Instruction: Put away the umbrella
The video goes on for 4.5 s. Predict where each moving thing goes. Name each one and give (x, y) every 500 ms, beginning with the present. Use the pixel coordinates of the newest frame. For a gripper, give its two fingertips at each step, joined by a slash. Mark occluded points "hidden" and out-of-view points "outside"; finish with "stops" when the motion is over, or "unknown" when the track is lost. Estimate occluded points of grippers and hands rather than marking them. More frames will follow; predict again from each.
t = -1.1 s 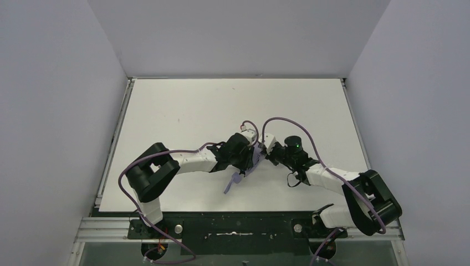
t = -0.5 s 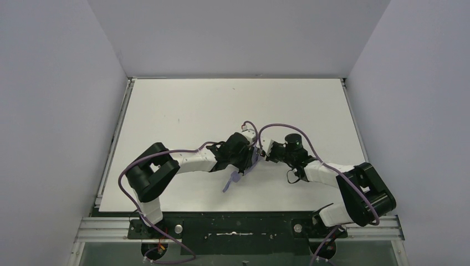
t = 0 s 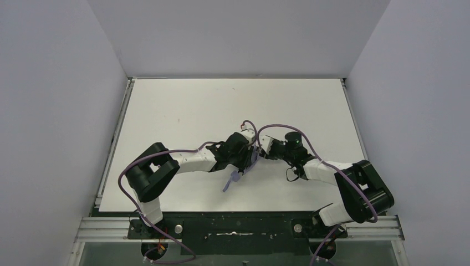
folded lavender umbrella: (248, 163) (250, 165) (252, 168) (244, 170) (239, 170) (238, 170) (238, 170) (238, 170) (236, 169) (238, 153)
robot's left gripper: (246, 163)/(249, 165) (246, 164)/(249, 166) (248, 168)/(251, 170) (242, 171)/(243, 175) (233, 165)/(237, 177) (216, 141)/(228, 151) (198, 170)/(198, 170) (207, 171)/(208, 171) (218, 169)/(219, 170) (219, 153)/(220, 153)
robot's right gripper: (260, 147)/(262, 141) (266, 131)/(270, 125) (276, 135)/(284, 132) (279, 147)/(290, 144) (277, 153)/(288, 150) (280, 153)/(290, 153) (276, 165)/(279, 165) (269, 168)/(271, 168) (255, 164)/(256, 164) (258, 156)/(259, 156)

